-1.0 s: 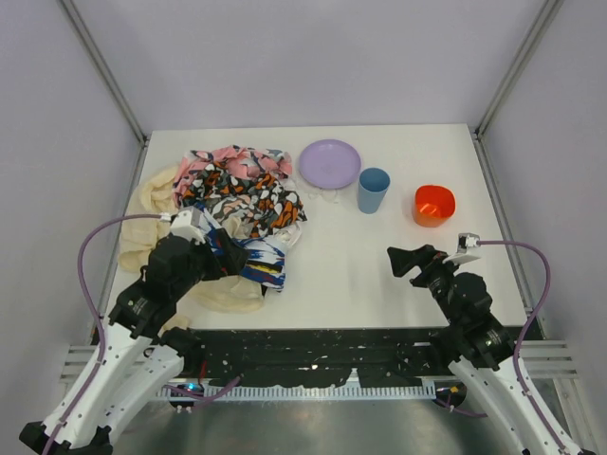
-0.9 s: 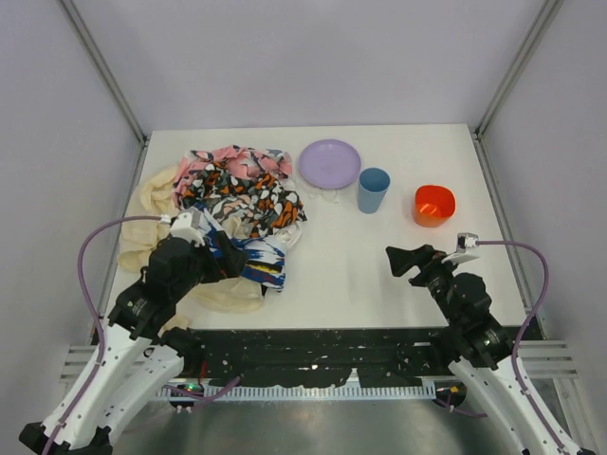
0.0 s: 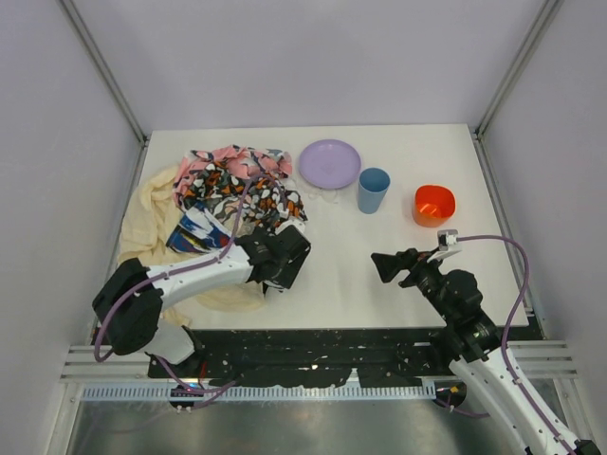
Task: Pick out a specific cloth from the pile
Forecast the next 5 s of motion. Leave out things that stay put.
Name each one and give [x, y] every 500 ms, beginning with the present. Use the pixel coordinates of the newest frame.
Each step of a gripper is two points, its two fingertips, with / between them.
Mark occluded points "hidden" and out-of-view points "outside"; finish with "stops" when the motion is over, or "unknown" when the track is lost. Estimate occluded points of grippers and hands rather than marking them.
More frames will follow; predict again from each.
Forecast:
black cloth: hidden hidden hidden [242, 250] [230, 249] [228, 250] [222, 253] [235, 258] [276, 246] [332, 233] [416, 254]
cream cloth: [180, 245] [180, 245] [181, 241] [165, 229] [156, 224] [156, 224] [155, 224] [156, 227] [158, 230] stops
blue and white patterned cloth: [231, 247] [235, 250] [234, 247] [206, 223] [201, 209] [201, 208] [198, 208] [195, 219] [196, 226] [197, 231] [210, 246]
orange, black and white camouflage cloth: [244, 200] [244, 200] [239, 193] [221, 175] [212, 166] [212, 166] [211, 165] [212, 172] [215, 176] [217, 179] [220, 183]
pink patterned cloth: [233, 166] [232, 165] [231, 162] [225, 149] [223, 143] [223, 143] [223, 144] [222, 148] [220, 149] stops
white cloth: [283, 231] [284, 228] [281, 219] [264, 200] [253, 190] [251, 190] [248, 188] [247, 201] [250, 207] [254, 210] [258, 217]
left gripper: [282, 287]/[267, 282] [287, 282]/[274, 278] [283, 272]/[272, 269] [252, 237]/[243, 236] [238, 224]/[230, 224] [233, 225]/[226, 225] [231, 225]/[223, 225] [228, 233]/[220, 233] [228, 238]/[221, 238] [228, 240]/[220, 240] [245, 231]/[232, 242]
right gripper: [371, 255]/[383, 282] [371, 257]/[383, 283] [368, 259]/[381, 286] [331, 281]/[350, 300] [254, 262]/[267, 280] [250, 239]/[251, 259] [236, 242]/[238, 254] [248, 247]/[250, 255] [297, 218]/[298, 224] [368, 170]/[371, 175] [383, 165]/[385, 172]

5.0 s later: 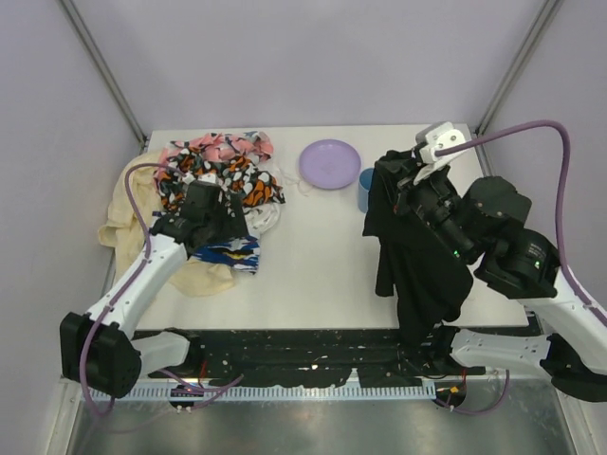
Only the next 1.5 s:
black cloth: [417, 254] [370, 245] [365, 264] [365, 264]
left gripper: [245, 231]/[231, 242] [250, 241]/[239, 255] [252, 254]/[241, 270] [245, 254]/[235, 272]
right gripper: [383, 165]/[385, 172] [395, 181]/[396, 189] [377, 250]/[378, 261] [379, 220]/[381, 249]

